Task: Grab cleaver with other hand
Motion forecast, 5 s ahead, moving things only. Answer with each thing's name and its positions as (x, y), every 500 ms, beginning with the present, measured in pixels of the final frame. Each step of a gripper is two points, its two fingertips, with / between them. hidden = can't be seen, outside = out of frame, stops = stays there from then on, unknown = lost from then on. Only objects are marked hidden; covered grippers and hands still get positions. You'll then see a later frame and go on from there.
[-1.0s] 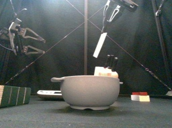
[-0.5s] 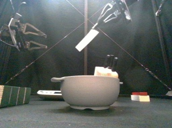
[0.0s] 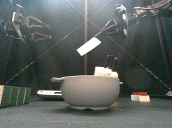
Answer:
cleaver with black handle: (92, 44) (84, 47) (79, 44) (79, 38) (79, 34) (79, 30) (79, 28) (78, 29) stops
left gripper: (50, 28)/(51, 37) (59, 43)/(58, 50) (65, 44)/(63, 51) (65, 34)/(65, 44) (65, 33)/(65, 41) (65, 31)/(65, 38) (65, 30)/(65, 37) (66, 30)/(65, 37) (66, 31)/(65, 36) (66, 32)/(65, 36) (67, 34)/(66, 35)
right gripper: (101, 32)/(103, 34) (93, 35)/(95, 37) (87, 32)/(89, 34) (87, 27)/(89, 29) (88, 23)/(90, 25) (89, 18)/(90, 21) (89, 16)/(90, 19) (88, 17)/(89, 19) stops

